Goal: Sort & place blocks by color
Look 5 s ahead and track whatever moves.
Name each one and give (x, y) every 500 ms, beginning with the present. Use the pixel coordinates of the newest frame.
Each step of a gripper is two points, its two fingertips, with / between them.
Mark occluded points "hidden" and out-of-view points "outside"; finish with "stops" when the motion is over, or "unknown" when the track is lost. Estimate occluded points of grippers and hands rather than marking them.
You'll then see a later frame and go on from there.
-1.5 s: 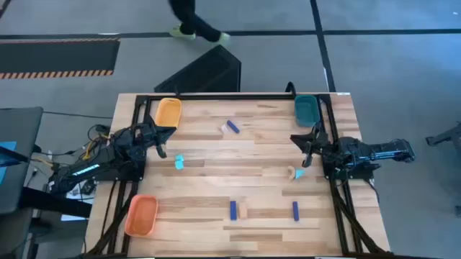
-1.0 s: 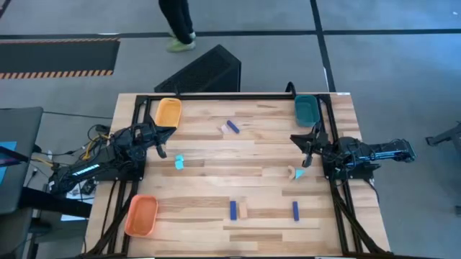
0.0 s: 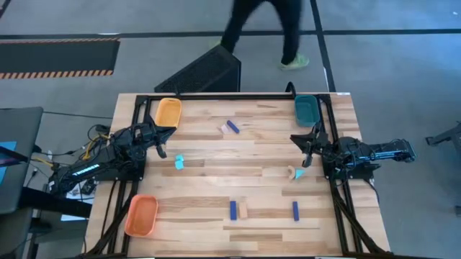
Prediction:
robot's left gripper: (177, 129)/(177, 129) (176, 127)/(176, 127) (170, 118)/(170, 118) (161, 109)/(161, 109) (165, 110)/(165, 110) (183, 95)/(185, 97) (205, 96)/(207, 99) (218, 108)/(219, 112) (215, 102)/(217, 105) (215, 104)/(217, 107) (217, 111)/(219, 115)
robot's right gripper: (290, 138)/(291, 136) (290, 138)/(291, 136) (290, 138)/(291, 136) (295, 130)/(295, 127) (294, 116)/(295, 115) (292, 90)/(294, 89) (277, 114)/(279, 114) (269, 136)/(272, 135) (266, 138)/(271, 136) (278, 135)/(284, 132) (280, 158)/(288, 152)

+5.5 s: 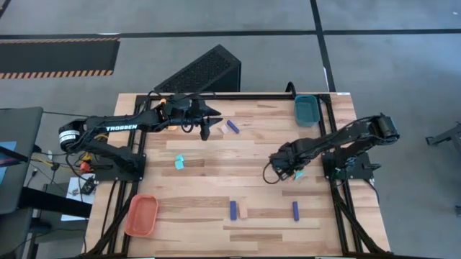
robot's left gripper: (221, 114)/(222, 118) (221, 113)/(222, 118) (221, 110)/(223, 114) (222, 109)/(223, 113) (221, 110)/(223, 114) (220, 110)/(222, 114) (202, 101)/(203, 106) (199, 100)/(200, 105) (197, 98)/(199, 101) (196, 93)/(199, 96) (198, 97)/(201, 100)
robot's right gripper: (290, 169)/(299, 163) (292, 174)/(300, 169) (285, 175)/(292, 171) (290, 171)/(298, 166) (290, 173)/(298, 169) (287, 170)/(289, 169) (264, 160)/(266, 160) (265, 131)/(267, 131) (302, 103)/(304, 102) (307, 110)/(309, 109) (303, 113)/(310, 110)

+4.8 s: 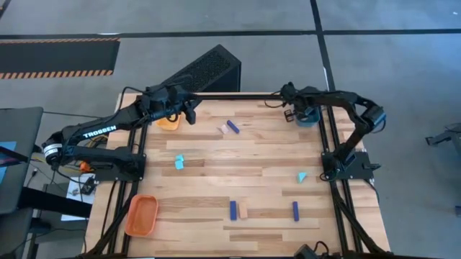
robot's left gripper: (198, 96)/(201, 99) (197, 100)/(200, 103) (195, 103)/(198, 106) (192, 105)/(196, 108) (190, 111)/(194, 115) stops
robot's right gripper: (305, 114)/(309, 113) (296, 107)/(305, 104) (245, 107)/(252, 103) (220, 124)/(227, 118) (218, 134)/(226, 127) (217, 130)/(225, 122) (216, 132)/(223, 125) (215, 137)/(221, 130) (223, 125)/(226, 120) (220, 123)/(220, 123) (222, 126)/(222, 126)

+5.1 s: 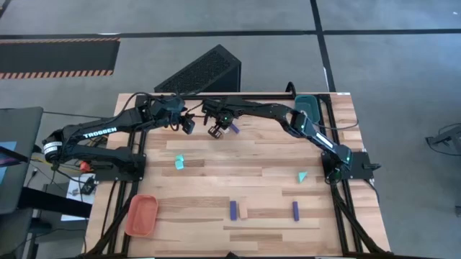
wooden cube block: (225, 129) (227, 148) (225, 156) (224, 160) (224, 160) (224, 160) (224, 160) (224, 160) (224, 160) hidden (227, 158)
robot's left gripper: (187, 109)/(194, 114) (189, 111)/(195, 117) (189, 112)/(194, 118) (189, 114)/(194, 121) (192, 113)/(195, 121) (196, 127)/(196, 136) (194, 123)/(195, 132) (172, 109)/(178, 116) stops
robot's right gripper: (222, 127)/(222, 126) (225, 147)/(225, 147) (219, 154)/(223, 146) (217, 159)/(225, 150) (218, 163)/(226, 155) (212, 150)/(220, 143) (208, 145)/(216, 138) (212, 152)/(220, 145) (216, 159)/(223, 152) (218, 165)/(225, 157) (226, 157)/(229, 153)

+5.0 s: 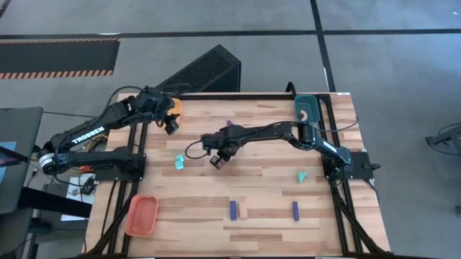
wooden cube block: (227, 158) (243, 141) (280, 119) (304, 108) (307, 110) stops
robot's left gripper: (175, 107)/(179, 114) (179, 107)/(184, 113) (186, 108)/(192, 112) (195, 114)/(201, 118) (196, 122)/(203, 125) (214, 143)/(220, 147) (213, 157)/(218, 163) (206, 173)/(211, 179) (203, 177)/(209, 185) (203, 176)/(209, 185) (204, 173)/(210, 182)
robot's right gripper: (226, 157)/(229, 153) (248, 128)/(252, 124) (296, 113)/(301, 112) (303, 103)/(308, 102) (299, 104)/(309, 101) (274, 112)/(281, 106) (253, 174)/(257, 164) (252, 218)/(252, 201) (242, 220)/(240, 201) (244, 221)/(241, 202) (242, 216)/(241, 202)

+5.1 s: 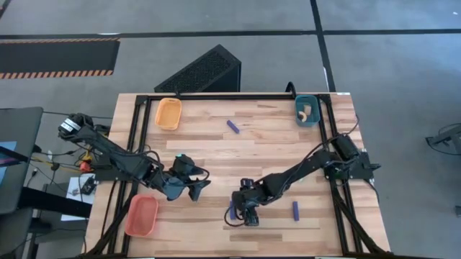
robot's left gripper: (204, 172)/(210, 181) (202, 166)/(210, 174) (203, 150)/(212, 156) (203, 140)/(212, 144) (200, 137)/(209, 144) (204, 124)/(213, 131) (220, 102)/(226, 110) (217, 97)/(222, 104) (217, 105)/(220, 113) (213, 109)/(218, 116) (214, 111)/(219, 119)
robot's right gripper: (243, 213)/(242, 199) (259, 164)/(261, 152) (291, 111)/(301, 106) (295, 104)/(306, 101) (290, 105)/(305, 103) (274, 120)/(284, 114) (288, 142)/(296, 137) (275, 159)/(281, 157) (283, 183)/(287, 183) (300, 178)/(311, 177) (298, 176)/(310, 176)

